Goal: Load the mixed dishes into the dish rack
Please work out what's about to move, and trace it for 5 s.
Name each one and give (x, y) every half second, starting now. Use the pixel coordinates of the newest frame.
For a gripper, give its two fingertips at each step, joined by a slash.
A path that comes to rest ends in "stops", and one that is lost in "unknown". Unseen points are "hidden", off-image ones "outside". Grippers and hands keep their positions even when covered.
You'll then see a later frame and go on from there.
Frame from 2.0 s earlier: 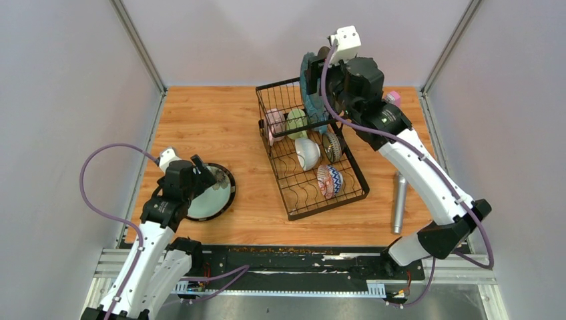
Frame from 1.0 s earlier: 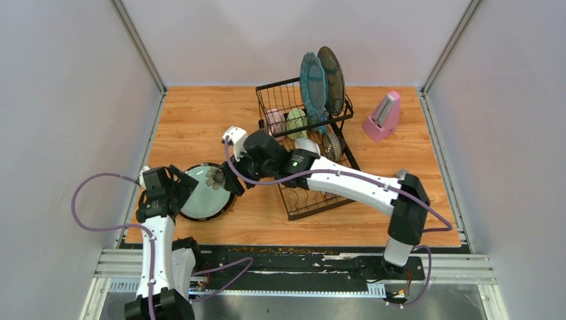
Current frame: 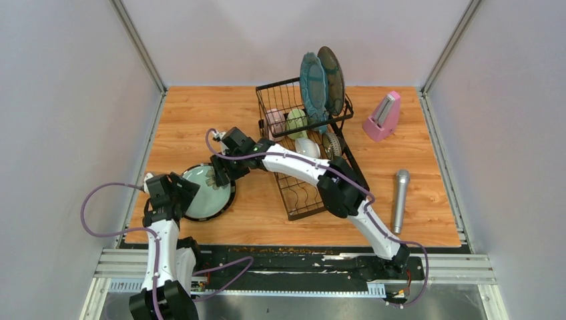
pale green flower plate: (207, 191) (205, 192) (200, 192) (203, 190) (213, 183) (217, 179) (217, 177) (215, 173) (214, 168) (217, 172) (227, 166)
left gripper: (173, 173)/(200, 187) (177, 173)/(203, 186) (179, 172)/(205, 185) (176, 165)/(203, 181) (175, 166)/(201, 183) (179, 164)/(205, 181) (178, 167)/(203, 184) (178, 169)/(202, 185) (179, 168)/(203, 184) (179, 164)/(207, 178) (177, 163)/(206, 177)
right gripper: (214, 171)/(220, 187) (216, 172)/(218, 187) (219, 176)/(218, 190) (227, 172)/(224, 184) (238, 168)/(236, 177) (240, 165)/(239, 174) (238, 165)/(236, 174) (235, 160)/(233, 169) (232, 152)/(230, 161) (225, 154)/(227, 163) (229, 147)/(233, 156)

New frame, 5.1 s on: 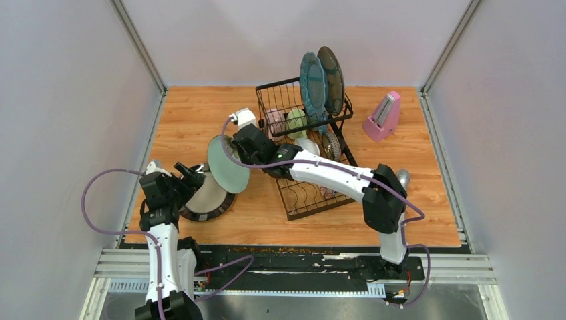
pale green flower plate: (229, 164) (241, 126) (262, 89) (281, 77) (300, 77) (296, 87) stops
left gripper: (177, 163)/(205, 177) (173, 166)/(200, 181) (171, 169)/(197, 185) (169, 172)/(196, 187) (168, 173)/(195, 188) (168, 173)/(195, 188) (168, 173)/(195, 188) (167, 174)/(194, 188) (166, 177)/(187, 192) (169, 180)/(189, 195) (170, 180)/(191, 194)
right gripper: (230, 146)/(234, 155) (256, 115)/(261, 123) (279, 89)/(284, 94) (288, 81)/(294, 84) (296, 78)/(303, 79) (291, 87)/(299, 87) (292, 88)/(300, 89) (292, 89)/(305, 98) (244, 118)/(262, 141) (204, 165)/(220, 185) (212, 164)/(221, 183)

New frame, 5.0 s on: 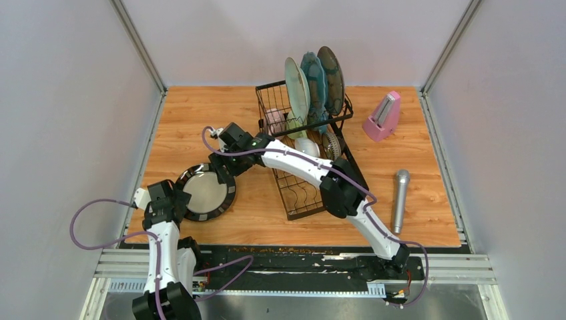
cream plate with dark striped rim: (207, 192) (207, 192) (207, 186) (206, 180) (206, 175) (209, 174) (209, 172) (209, 169) (214, 174) (225, 179) (238, 174)
left gripper: (170, 180)/(191, 194) (170, 178)/(192, 191) (172, 175)/(193, 190) (174, 172)/(194, 189) (175, 172)/(196, 187) (176, 173)/(199, 188) (176, 174)/(200, 188) (179, 175)/(204, 189) (182, 168)/(210, 183) (171, 145)/(208, 155) (175, 143)/(216, 153)
right gripper: (212, 164)/(221, 183) (214, 169)/(220, 187) (222, 164)/(224, 179) (229, 160)/(228, 172) (227, 153)/(228, 163) (226, 153)/(230, 162) (224, 151)/(228, 161) (222, 149)/(226, 159) (224, 154)/(230, 164) (241, 160)/(247, 168) (255, 157)/(261, 163)

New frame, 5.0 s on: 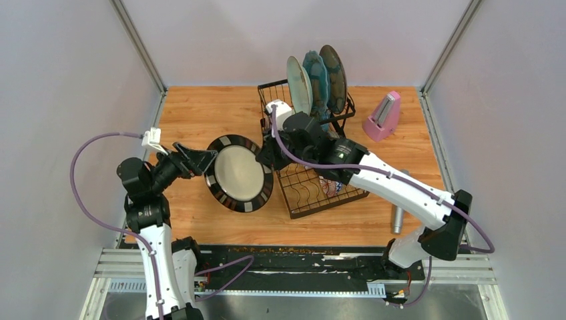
cream plate with dark striped rim: (239, 173) (252, 164) (262, 160) (266, 158) (269, 162) (278, 136) (287, 108) (286, 97) (285, 86) stops
left gripper: (175, 143)/(217, 153) (185, 141)/(226, 158) (191, 138)/(233, 158) (196, 135)/(239, 156) (201, 134)/(244, 156) (197, 137)/(234, 156) (193, 140)/(224, 156) (195, 140)/(225, 157) (197, 140)/(226, 158) stops
right gripper: (256, 156)/(263, 163) (273, 146)/(279, 152) (283, 139)/(288, 144) (284, 137)/(289, 142) (280, 140)/(285, 146) (290, 116)/(296, 123) (301, 91)/(307, 99) (290, 87)/(297, 91) (279, 83)/(286, 85) stops

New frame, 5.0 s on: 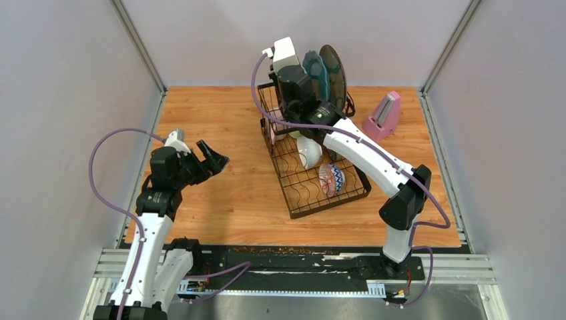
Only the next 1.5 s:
right gripper: (279, 86)/(287, 88) (275, 76)/(293, 88) (312, 80)/(311, 105) (390, 81)/(377, 113)

